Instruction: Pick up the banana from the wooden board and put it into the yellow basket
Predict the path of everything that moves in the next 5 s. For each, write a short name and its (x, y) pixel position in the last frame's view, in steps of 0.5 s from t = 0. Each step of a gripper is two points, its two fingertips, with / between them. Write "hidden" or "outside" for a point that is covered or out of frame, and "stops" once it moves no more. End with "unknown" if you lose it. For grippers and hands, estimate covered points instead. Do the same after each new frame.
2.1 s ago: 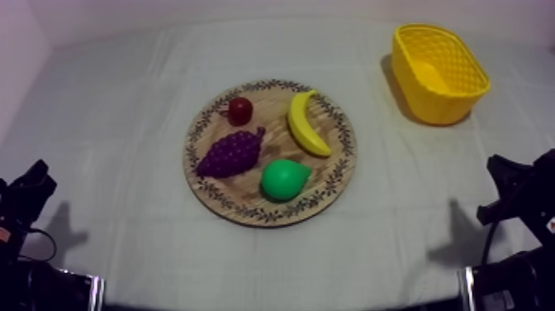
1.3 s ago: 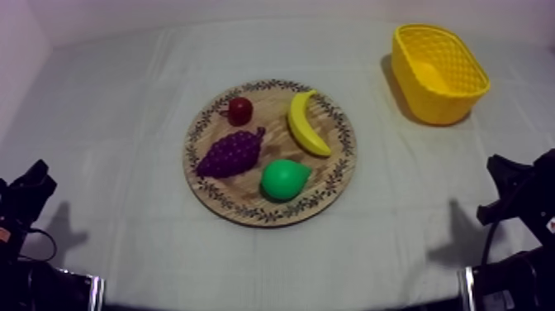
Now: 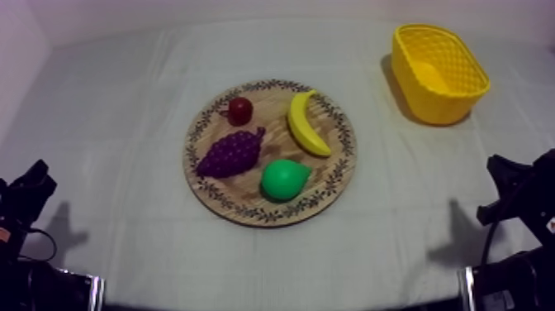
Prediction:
robot's right gripper: (491, 160)/(492, 160) (492, 160)/(492, 160) (495, 146)/(495, 145) (493, 82)/(494, 82) (439, 30)/(440, 30) (385, 39)/(386, 39) (349, 42)/(349, 41) (335, 40)/(336, 39) (322, 47)/(330, 44) (296, 61)/(347, 40) (286, 92)/(336, 70)

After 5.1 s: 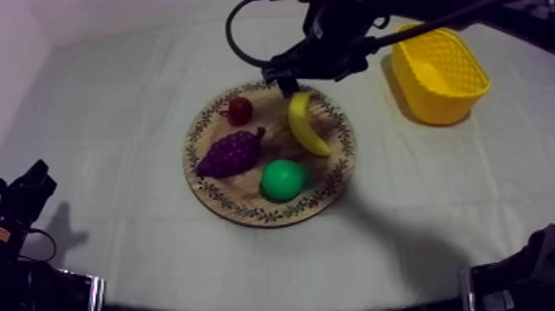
yellow banana: (304, 126) (304, 126) (304, 126) (320, 104) (361, 63) (426, 31) (459, 48) (448, 73) (441, 80) (435, 83) (435, 83)
robot's right gripper: (285, 95)/(333, 75) (279, 112)/(321, 93) (282, 127)/(316, 110) (296, 120)/(311, 112) (334, 57)/(351, 52) (409, 10)/(426, 8) (444, 36)/(460, 34) (429, 43)/(457, 41) (465, 26)/(497, 32) (493, 77)/(526, 90) (485, 154)/(518, 151)

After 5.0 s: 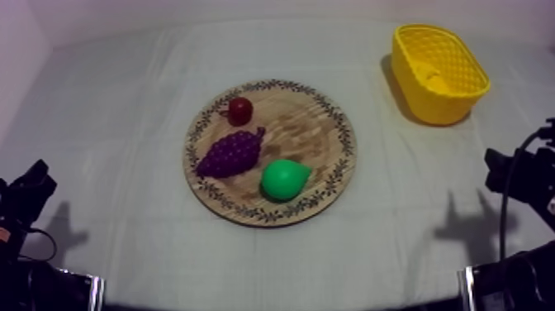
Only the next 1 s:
robot's right gripper: (485, 154)/(518, 151) (493, 160)/(496, 159) (495, 160)/(495, 160)

